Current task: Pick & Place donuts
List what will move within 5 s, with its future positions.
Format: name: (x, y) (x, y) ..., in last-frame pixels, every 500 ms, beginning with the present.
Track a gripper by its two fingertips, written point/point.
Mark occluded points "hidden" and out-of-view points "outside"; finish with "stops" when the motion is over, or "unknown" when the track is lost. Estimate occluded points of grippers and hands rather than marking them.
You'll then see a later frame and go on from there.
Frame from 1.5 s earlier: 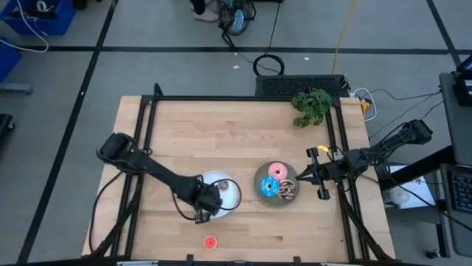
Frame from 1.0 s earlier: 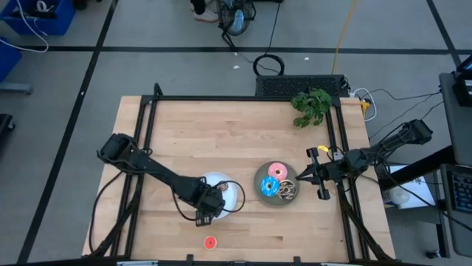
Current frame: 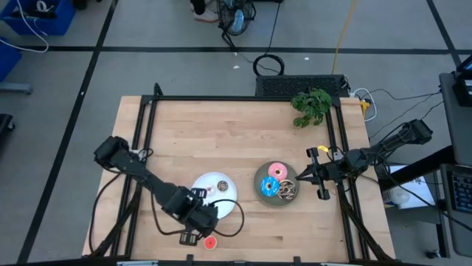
robot's left gripper: (201, 220)/(201, 221) (208, 212)/(208, 212) (216, 236)/(216, 237) (219, 241)/(218, 246) (219, 235)/(215, 248) (214, 232)/(211, 243) (216, 234)/(212, 246) (215, 236)/(211, 246) (211, 242)/(211, 243) (215, 231)/(214, 233) (216, 209)/(216, 210)

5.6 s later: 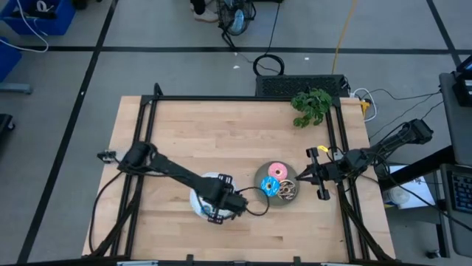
robot's left gripper: (224, 199)/(224, 200) (222, 200)/(222, 203) (221, 191)/(219, 204) (199, 180)/(199, 185) (187, 147)/(187, 148) (175, 143)/(175, 143) (185, 151)/(185, 151) stops
robot's right gripper: (296, 178)/(296, 178) (296, 178)/(296, 178) (296, 178)/(296, 178) (295, 179)/(295, 179) (295, 179)/(295, 179) (294, 171)/(294, 171) (292, 160)/(292, 160) (289, 156)/(289, 156) (285, 150)/(285, 150) (282, 151)/(282, 151) (287, 152)/(287, 152)

